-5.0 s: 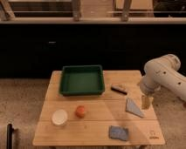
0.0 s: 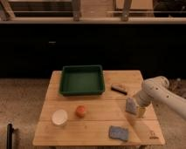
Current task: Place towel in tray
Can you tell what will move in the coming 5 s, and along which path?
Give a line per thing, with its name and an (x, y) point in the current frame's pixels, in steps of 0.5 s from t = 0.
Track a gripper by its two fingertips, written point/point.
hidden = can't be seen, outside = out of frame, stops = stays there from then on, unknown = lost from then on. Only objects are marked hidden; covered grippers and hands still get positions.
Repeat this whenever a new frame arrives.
gray triangular folded towel: (133, 108) (133, 108) (133, 108) (133, 108) (133, 108) (133, 108) (133, 108) (134, 107) (134, 105) (135, 104) (135, 103)
robot's right gripper: (136, 115)/(133, 97) (137, 114)/(133, 97) (136, 113)/(133, 98) (136, 112)/(133, 98) (137, 114)/(133, 96) (136, 114)/(132, 96) (135, 114)/(131, 96) (133, 111)/(131, 100) (132, 106)/(132, 105) (134, 105)/(133, 104) (135, 101)/(134, 100)

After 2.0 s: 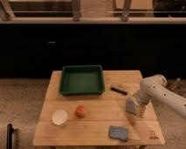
gray triangular folded towel: (133, 108) (133, 108) (133, 108) (134, 107) (134, 105) (135, 104) (135, 103) (131, 100) (127, 97) (123, 94) (119, 91)
robot's right gripper: (137, 114)/(133, 96) (136, 114)/(132, 96) (135, 114)/(131, 96) (133, 111)/(131, 100) (132, 106)/(132, 105) (134, 105)/(133, 104) (135, 101)/(134, 100) (133, 97)/(133, 95) (130, 91)/(130, 90) (126, 87)/(126, 86) (120, 83)/(120, 82)

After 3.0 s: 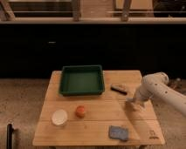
gray triangular folded towel: (135, 103) (131, 100) (127, 97) (123, 94) (119, 91) (115, 88) (111, 85) (107, 82) (103, 79) (99, 76) (95, 73)
robot's right gripper: (135, 101)/(134, 100) (133, 97)/(133, 95) (130, 91)/(130, 90) (126, 87)/(126, 86) (120, 83)/(120, 82) (115, 80)/(114, 79) (110, 78)/(110, 77) (103, 76)/(103, 75) (99, 75)/(98, 74) (95, 73)/(95, 72) (94, 72)/(94, 71)

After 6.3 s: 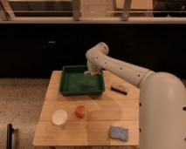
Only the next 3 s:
gray triangular folded towel: (92, 73) (91, 74) (90, 74) (89, 74) (88, 74) (88, 74) (87, 76)
robot's right gripper: (90, 72)/(90, 71) (89, 73)/(89, 72) (88, 73)/(87, 72) (87, 74)/(87, 73) (87, 74)/(87, 73) (87, 74)/(86, 73) (86, 75)/(85, 74)

